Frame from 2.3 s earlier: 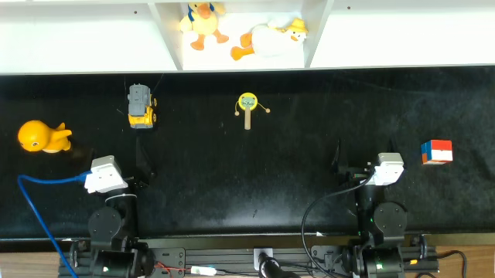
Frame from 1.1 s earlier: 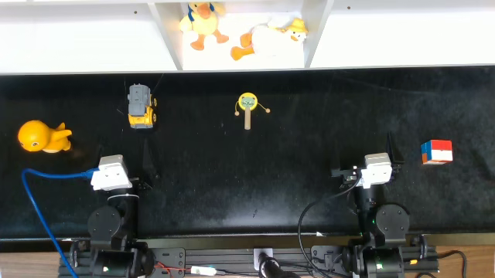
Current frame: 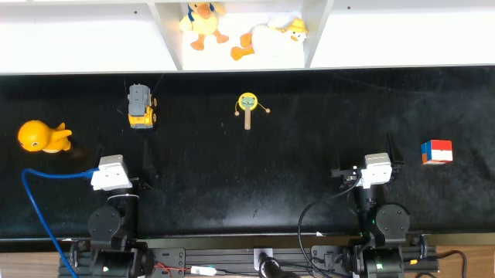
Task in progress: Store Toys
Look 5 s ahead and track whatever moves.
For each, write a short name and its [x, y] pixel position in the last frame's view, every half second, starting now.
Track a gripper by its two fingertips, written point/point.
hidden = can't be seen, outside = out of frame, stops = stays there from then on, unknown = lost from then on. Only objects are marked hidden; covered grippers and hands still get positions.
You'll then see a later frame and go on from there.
robot's left gripper: [103, 146]/[145, 141] [103, 146]/[145, 141] [103, 146]/[145, 141] [67, 163]/[111, 145] [31, 177]/[75, 147] [20, 189]/[54, 153] [8, 165]/[43, 135] [12, 156]/[50, 132] [19, 152]/[56, 132] [21, 142]/[57, 125] [23, 143]/[52, 129]

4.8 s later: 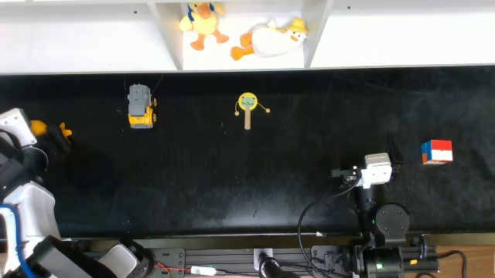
yellow rubber duck: [44, 137] [44, 137] [42, 136] [39, 132] [33, 112] [26, 92] [22, 76] [17, 59] [14, 45] [15, 36] [17, 34]
robot's left gripper: [24, 142]/[55, 127] [23, 144]/[46, 132] [25, 142]/[41, 133] [24, 138]/[36, 133] [7, 116]/[15, 112] [15, 97]/[21, 95] [7, 89]/[13, 89] [9, 76]/[14, 75] outside/[2, 40] [4, 35]/[8, 34] [6, 35]/[10, 34]

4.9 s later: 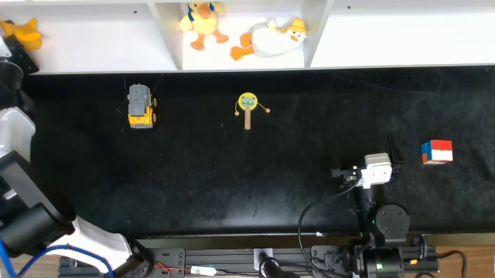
robot's left gripper: [7, 36]/[11, 34] [3, 31]/[6, 30] outside/[4, 31] outside/[3, 33] [4, 34]/[7, 32] [4, 37]/[11, 33] outside/[16, 30] outside/[22, 26] outside/[25, 25] outside/[29, 30] outside/[24, 39]

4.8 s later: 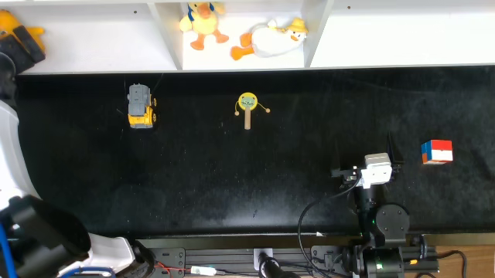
robot's left gripper: outside/[25, 35] outside/[15, 50] [19, 126]/[62, 105] [62, 139]/[106, 126] [89, 113]/[130, 110] [113, 105]/[151, 105] [117, 104]/[153, 103] [119, 101]/[155, 101] [124, 101]/[158, 101] [129, 101]/[154, 101] [131, 101]/[152, 101]

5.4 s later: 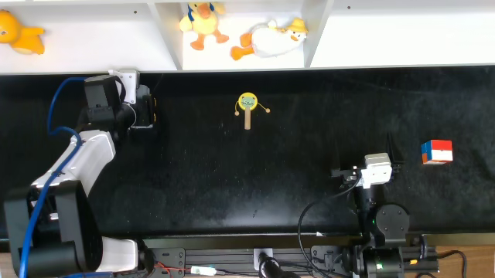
yellow and grey toy truck: [142, 107] [142, 107] [137, 104] [127, 98] [117, 84] [108, 67] [100, 59] [100, 46] stops
robot's left gripper: [131, 101]/[152, 101] [131, 101]/[152, 101] [130, 101]/[151, 101] [113, 94]/[137, 94] [103, 78]/[127, 77] [94, 57]/[118, 56] [88, 52]/[112, 51] [86, 37]/[110, 36] [86, 36]/[109, 34] [86, 34]/[109, 33] [84, 38]/[116, 36]

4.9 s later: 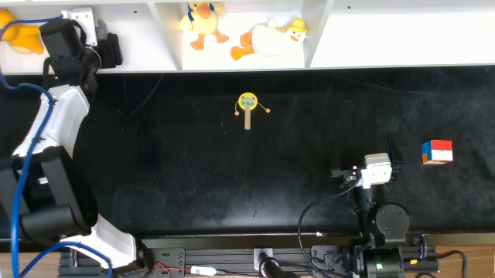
robot's left gripper: [85, 38]/[115, 36] [81, 39]/[119, 36] [81, 45]/[120, 42] [76, 54]/[117, 50] [74, 66]/[119, 63] [75, 113]/[120, 107] [72, 132]/[119, 124] [83, 148]/[127, 139] [73, 153]/[119, 143] [72, 163]/[113, 147] [80, 159]/[118, 144]

